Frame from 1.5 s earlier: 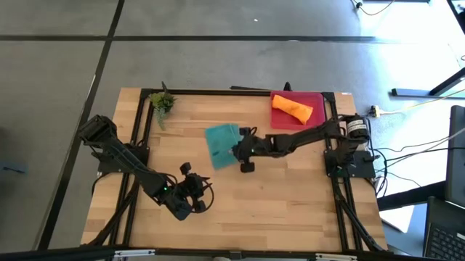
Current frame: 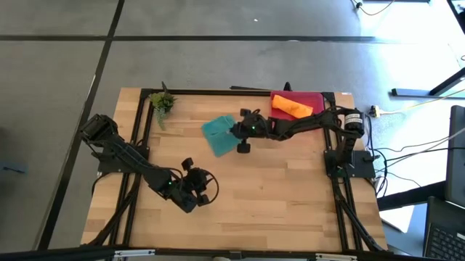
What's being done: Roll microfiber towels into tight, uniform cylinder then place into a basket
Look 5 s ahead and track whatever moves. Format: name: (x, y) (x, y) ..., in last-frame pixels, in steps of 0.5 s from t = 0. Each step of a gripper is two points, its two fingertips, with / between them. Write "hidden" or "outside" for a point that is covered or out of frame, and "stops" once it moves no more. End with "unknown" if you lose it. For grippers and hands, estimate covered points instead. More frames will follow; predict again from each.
teal microfiber towel: (222, 136) (222, 135) (222, 135) (222, 135) (221, 149) (219, 164) stops
robot's left gripper: (211, 174)/(213, 178) (211, 174)/(213, 178) (211, 175)/(213, 179) (211, 175)/(213, 179) (211, 175)/(213, 179) (208, 173)/(211, 176) (209, 163)/(212, 165) (211, 161)/(214, 163) (212, 162)/(215, 165) (212, 161)/(215, 163) (212, 165)/(214, 167)
robot's right gripper: (229, 131)/(229, 131) (228, 130)/(228, 128) (228, 134)/(228, 127) (231, 146)/(231, 140) (230, 164)/(230, 158) (227, 171)/(226, 164) stops

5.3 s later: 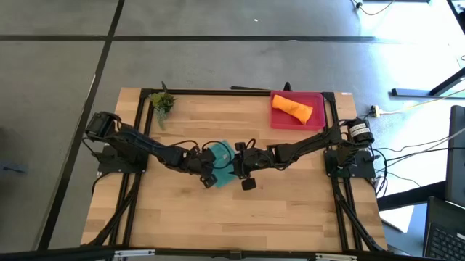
robot's left gripper: (214, 167)/(214, 167) (208, 169)/(208, 169) (208, 171)/(209, 172) (207, 166)/(209, 169) (211, 173)/(213, 176) (209, 173)/(211, 176) (207, 165)/(208, 169) (214, 182)/(215, 186) (214, 183)/(214, 188) (214, 182)/(213, 189) (213, 179)/(212, 186)
robot's right gripper: (228, 173)/(227, 165) (229, 173)/(228, 166) (229, 173)/(227, 165) (231, 171)/(229, 163) (236, 165)/(235, 157) (239, 178)/(238, 171) (237, 173)/(236, 165) (241, 185)/(239, 178) stops

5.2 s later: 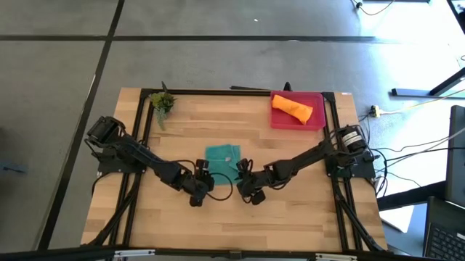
robot's left gripper: (213, 179)/(212, 186) (211, 179)/(210, 186) (210, 183)/(210, 184) (213, 183)/(213, 183) (212, 185)/(212, 185) (212, 179)/(212, 179) (214, 167)/(214, 167) (214, 167)/(214, 167) (214, 169)/(214, 169) (210, 172)/(210, 172) (209, 174)/(209, 174)
robot's right gripper: (238, 187)/(235, 180) (238, 184)/(236, 177) (237, 182)/(237, 181) (237, 181)/(237, 180) (237, 182)/(237, 181) (237, 182)/(237, 182) (237, 182)/(237, 182) (237, 182)/(237, 182) (237, 178)/(237, 177) (236, 170)/(236, 170) (236, 169)/(236, 169)

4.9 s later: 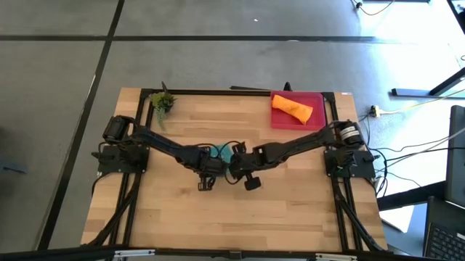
teal microfiber towel: (222, 159) (221, 164) (220, 167) (219, 169) (218, 169) stops
robot's left gripper: (209, 172)/(209, 172) (209, 179)/(209, 179) (208, 184)/(208, 184) (208, 185)/(208, 185) (206, 184)/(206, 184) (202, 180)/(202, 180) (198, 178)/(198, 178) (201, 177)/(201, 178) (201, 171)/(202, 176) (201, 169)/(202, 174) (204, 172)/(204, 178)
robot's right gripper: (236, 169)/(236, 168) (233, 174)/(233, 174) (226, 169)/(226, 169) (224, 172)/(224, 172) (224, 172)/(224, 172) (225, 172)/(225, 172) (225, 172)/(225, 172) (225, 173)/(224, 171) (226, 174)/(223, 169) stops

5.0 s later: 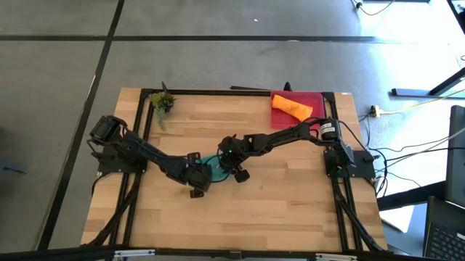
robot's right gripper: (224, 172)/(221, 166) (223, 168)/(220, 161) (229, 176)/(225, 169) (227, 179)/(223, 173) (228, 176)/(224, 170) (227, 172)/(227, 171) (228, 171)/(228, 170) (231, 172)/(230, 172) (228, 167)/(228, 167) (227, 160)/(227, 160) (226, 157)/(226, 156)

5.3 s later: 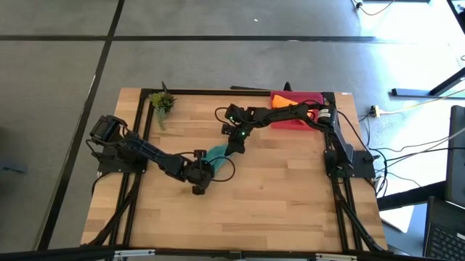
teal microfiber towel: (216, 159) (215, 159) (216, 165) (214, 179) (213, 181) (213, 180) (213, 178) (211, 176) (210, 173) (208, 172) (205, 171)
robot's left gripper: (208, 171)/(207, 176) (208, 170)/(208, 175) (208, 174)/(207, 178) (205, 190)/(204, 194) (206, 193)/(205, 196) (207, 192)/(205, 196) (207, 189)/(206, 193) (208, 184)/(207, 189) (205, 181)/(204, 187) (202, 188)/(201, 194) (198, 185)/(199, 190)
robot's right gripper: (225, 153)/(225, 153) (224, 152)/(224, 152) (227, 158)/(228, 157) (226, 177)/(226, 176) (220, 171)/(220, 171) (218, 167)/(218, 166) (217, 166)/(217, 165) stops

